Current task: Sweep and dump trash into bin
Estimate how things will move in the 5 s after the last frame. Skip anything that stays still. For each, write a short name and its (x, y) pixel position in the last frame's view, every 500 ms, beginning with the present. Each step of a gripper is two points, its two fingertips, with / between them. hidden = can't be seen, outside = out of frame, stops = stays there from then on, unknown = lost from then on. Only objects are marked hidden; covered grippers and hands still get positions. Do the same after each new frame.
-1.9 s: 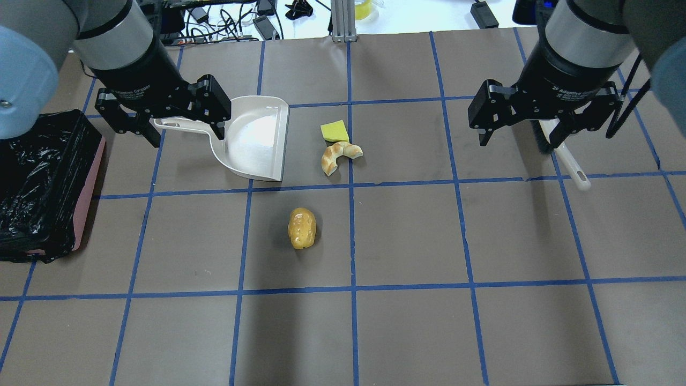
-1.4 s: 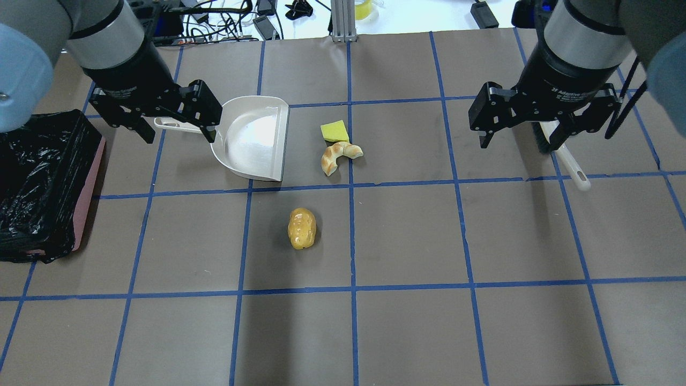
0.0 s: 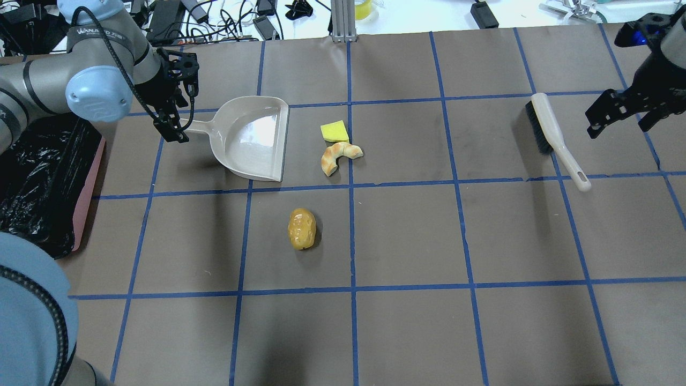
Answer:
white brush with black bristles: (554, 137) (554, 137) (554, 137) (554, 137) (554, 137) (555, 138) (556, 138) (554, 127) (503, 125) (438, 140) (400, 153)
robot's left gripper: (185, 109)/(186, 141) (192, 102)/(191, 132) (201, 119)/(198, 147) (205, 128)/(202, 156) (208, 137)/(207, 152) (209, 143)/(208, 147) (212, 145)/(212, 148) stops
robot's right gripper: (591, 133)/(639, 127) (572, 153)/(614, 148) (560, 164)/(598, 161) (557, 171)/(591, 168) (559, 172)/(586, 170) (561, 171)/(585, 169) (567, 172)/(578, 171) (563, 161)/(574, 161) (504, 155)/(516, 156) (436, 169)/(448, 170) (397, 186)/(409, 186)

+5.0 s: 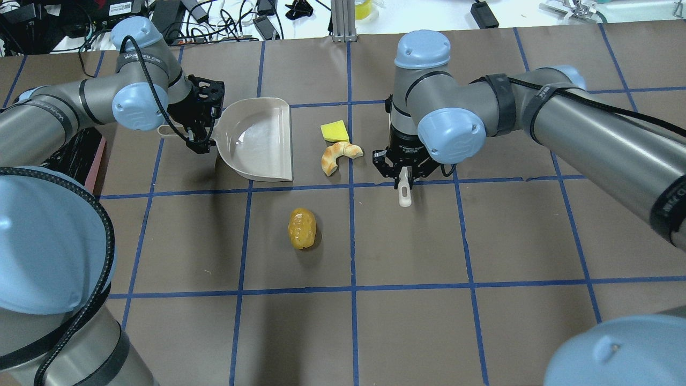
white dustpan: (249, 138) (252, 138) (252, 138) (252, 138) (251, 139) (251, 140) (250, 141) (249, 151) (245, 170) (240, 193) (238, 208)
white brush with black bristles: (400, 153) (372, 160) (335, 159) (298, 157) (287, 150) (291, 140) (294, 130) (324, 143) (350, 186) (328, 236) (319, 247)
yellow sponge piece: (334, 132) (334, 132) hidden hidden hidden hidden (255, 125) (254, 134) (251, 152) (248, 173) (243, 187)
croissant: (341, 157) (341, 157) hidden hidden hidden hidden (265, 166) (263, 176) (254, 198) (250, 223) (250, 241)
robot's left gripper: (215, 146)/(215, 149) (218, 145)/(218, 148) (219, 146)/(218, 149) (218, 146)/(218, 148) (218, 145)/(217, 148) (217, 145)/(217, 147) (217, 145)/(216, 148) (216, 158)/(215, 161) (209, 171)/(208, 174) (204, 193)/(203, 196) (203, 214)/(202, 218)
robot's right gripper: (397, 186)/(408, 186) (370, 192)/(381, 193) (328, 191)/(339, 193) (286, 182)/(296, 184) (244, 182)/(255, 186) (240, 175)/(251, 179) (270, 158)/(281, 161) (319, 164)/(331, 167) (339, 210)/(352, 213) (315, 261)/(327, 264) (300, 285)/(313, 288)

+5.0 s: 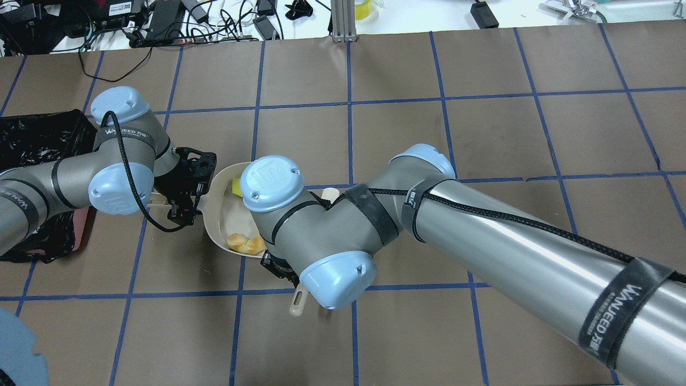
white dustpan: (238, 208) (239, 212) (239, 212) (238, 211) (230, 207) (226, 203) (211, 188) (168, 151) (81, 139) (23, 145) (4, 166)
white brush with black bristles: (318, 248) (297, 241) (261, 224) (259, 221) (278, 208) (331, 176) (421, 119) (510, 90) (536, 102) (545, 116) (545, 125)
yellow sponge piece: (243, 188) hidden hidden hidden hidden (227, 186) (211, 172) (165, 138) (77, 132) hidden hidden
croissant: (250, 241) (249, 243) hidden hidden hidden (241, 228) (228, 214) (187, 174) (105, 160) (32, 160) hidden
yellow-brown potato: hidden hidden hidden hidden hidden (253, 183) (236, 167) (190, 128) (102, 114) hidden hidden
robot's left gripper: (203, 215)/(202, 218) (203, 221)/(202, 224) (203, 221)/(202, 224) (202, 218)/(201, 222) (199, 217)/(199, 220) (195, 212)/(195, 215) (185, 205)/(185, 208) (136, 172)/(136, 175) (51, 167)/(51, 170) outside outside
robot's right gripper: (300, 285)/(313, 288) (280, 277)/(291, 281) (238, 257)/(250, 262) (236, 254)/(247, 259) (249, 247)/(261, 252) (311, 203)/(323, 207) (412, 146)/(426, 148) (506, 124)/(520, 125) (542, 135)/(555, 135) (553, 151)/(565, 151) (550, 158)/(561, 158)

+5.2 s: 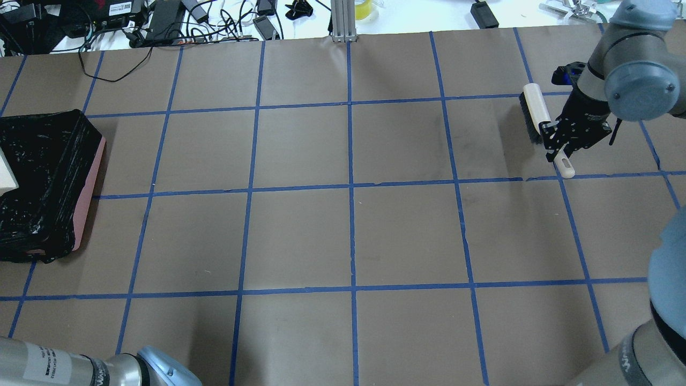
white dustpan: (3, 174) (2, 193) hidden hidden hidden hidden hidden (18, 140) (66, 126) (164, 123) (221, 136)
yellow sponge piece: hidden hidden hidden hidden (3, 176) (10, 175) (19, 173) stops
robot's left gripper: outside outside outside outside outside outside outside outside (25, 133)/(23, 137) (134, 135)/(133, 138) (199, 145)/(198, 148)
robot's right gripper: (550, 159)/(561, 159) (550, 160)/(562, 160) (550, 162)/(561, 162) (552, 162)/(564, 162) (549, 161)/(563, 161) (544, 152)/(581, 152) (554, 133)/(599, 134) (543, 103)/(596, 104) (530, 78)/(589, 76) (534, 70)/(598, 67) (536, 67)/(600, 64)

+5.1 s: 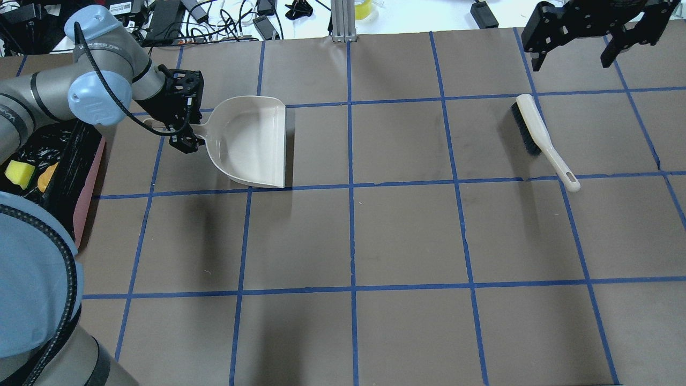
robot's left gripper: (206, 145)/(206, 148) (209, 134)/(209, 137) (214, 142)/(213, 145) (209, 125)/(206, 142) (193, 110)/(194, 127) (177, 104)/(190, 122) (160, 107)/(191, 121) (150, 118)/(193, 126) (155, 120)/(205, 121) stops
robot's right gripper: (536, 67)/(601, 63) (534, 68)/(597, 65) (534, 67)/(597, 63) (533, 67)/(596, 64) (535, 66)/(598, 62) (534, 62)/(597, 59) (508, 82)/(568, 82) (476, 112)/(531, 110) (467, 117)/(521, 113) (471, 116)/(526, 111) (470, 110)/(525, 106)

